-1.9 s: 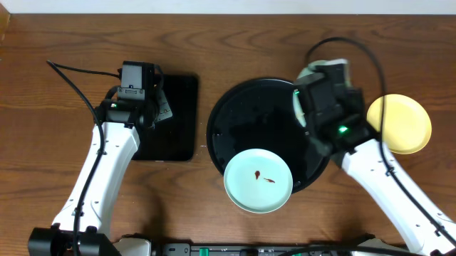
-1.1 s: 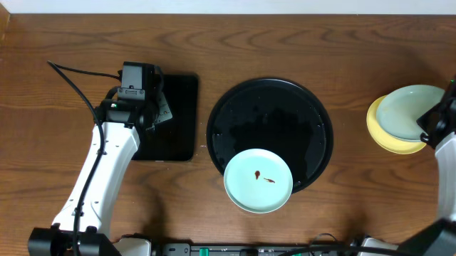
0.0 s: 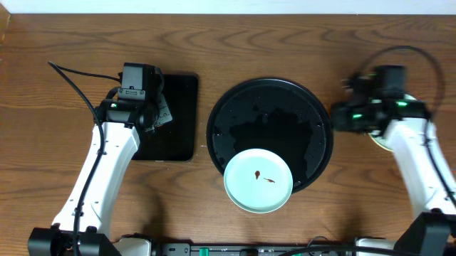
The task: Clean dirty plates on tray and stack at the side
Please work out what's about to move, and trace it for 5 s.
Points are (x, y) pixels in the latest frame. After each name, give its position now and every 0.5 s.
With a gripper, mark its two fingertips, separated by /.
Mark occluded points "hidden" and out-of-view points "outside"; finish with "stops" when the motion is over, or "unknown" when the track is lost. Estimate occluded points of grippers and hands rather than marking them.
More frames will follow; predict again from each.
pale green plate: (258, 181) (258, 181) (254, 174) (263, 138) (257, 142) (257, 142) (258, 142) (259, 142) (259, 141) (256, 140) (255, 138)
yellow and green sponge: hidden hidden hidden (173, 111) (215, 115) (259, 133) (271, 142) (275, 149) (275, 151) (269, 145) (265, 139)
robot's left gripper: (152, 112)/(153, 112) (152, 112)/(153, 112) (152, 112)/(153, 112) (164, 112)/(165, 112) (216, 121)/(218, 121) (257, 137)/(258, 137) (270, 144)/(271, 144) (270, 149)/(271, 149) (272, 155)/(273, 155) (261, 142)/(262, 142) (259, 138)/(260, 138)
robot's right gripper: (323, 119)/(335, 120) (283, 155)/(293, 153) (281, 161)/(281, 161) (296, 128)/(296, 128) (289, 137)/(289, 137) (289, 137)/(289, 137) (289, 137)/(289, 137) (290, 138)/(290, 138) (292, 141)/(292, 141) (295, 147)/(295, 147) (288, 138)/(288, 138)

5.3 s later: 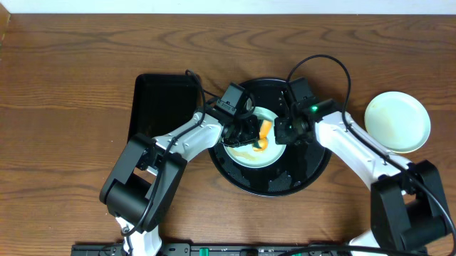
yellow and green sponge: (262, 135) (261, 134) (239, 127) (203, 123) (174, 122) (167, 122) (174, 120) (175, 118) (157, 117) (171, 129) (182, 133)
black rectangular tray: (163, 117) (163, 117) (163, 117) (163, 117) (163, 117) (163, 117) (163, 117) (162, 117) (157, 117) (160, 119) (171, 122)
robot's left gripper: (256, 136)/(257, 136) (253, 135)/(254, 135) (231, 129)/(232, 128) (196, 122)/(198, 122) (155, 118)/(156, 118) (170, 128)/(172, 128) (170, 114)/(170, 114) (171, 124)/(171, 123) (151, 118)/(152, 118) (166, 131)/(167, 131) (185, 137)/(186, 137)
robot's right gripper: (283, 135)/(283, 135) (279, 141)/(279, 141) (279, 141)/(279, 141) (277, 130)/(281, 130) (288, 124)/(295, 124) (285, 132)/(291, 132) (286, 133)/(290, 133) stops

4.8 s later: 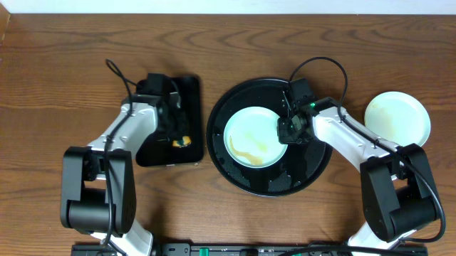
pale green plate: (256, 137) (256, 137) (256, 137) (256, 137) (254, 137) (256, 135) (273, 122) (283, 116) (281, 105) (283, 100) (301, 95)
robot's left gripper: (180, 135)/(182, 135) (177, 137)/(178, 137) (170, 137)/(180, 138) (155, 134)/(182, 134) (154, 140)/(181, 139) stops
robot's right gripper: (288, 136)/(290, 136) (288, 136)/(290, 136) (287, 136)/(290, 136) (285, 133)/(290, 133) (283, 134)/(286, 134) (284, 135)/(284, 135) (302, 110)/(302, 110) (307, 102)/(307, 102) (302, 95)/(302, 95) (306, 91)/(306, 91) (325, 89)/(325, 89)

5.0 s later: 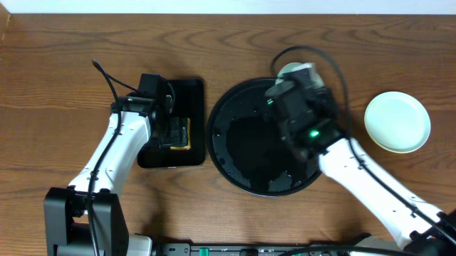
pale green plate: (301, 95) (364, 98) (406, 118) (398, 122) stops
robot's left gripper: (154, 140)/(181, 139) (154, 140)/(181, 139) (154, 140)/(181, 139) (154, 140)/(181, 140) (154, 139)/(182, 138) (148, 143)/(177, 143) (142, 143)/(173, 143) (135, 150)/(167, 150) stops
robot's right gripper: (325, 89)/(325, 89) (401, 102)/(401, 102) (445, 130)/(445, 130) (426, 123)/(438, 132) (377, 112)/(395, 122) (341, 124)/(375, 131) (347, 138)/(385, 144) (349, 144)/(389, 150) (350, 144)/(389, 151) (351, 141)/(392, 146) (341, 138)/(383, 137)

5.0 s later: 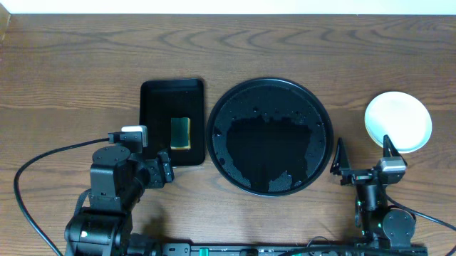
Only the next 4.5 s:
robot's left gripper: (135, 150)/(168, 150) (135, 150)/(168, 150) (135, 150)/(168, 150) (135, 150)/(168, 150) (128, 161)/(161, 160) (130, 157)/(160, 154) (126, 144)/(158, 142) stops
robot's right gripper: (341, 138)/(383, 137) (333, 147)/(372, 144) stops

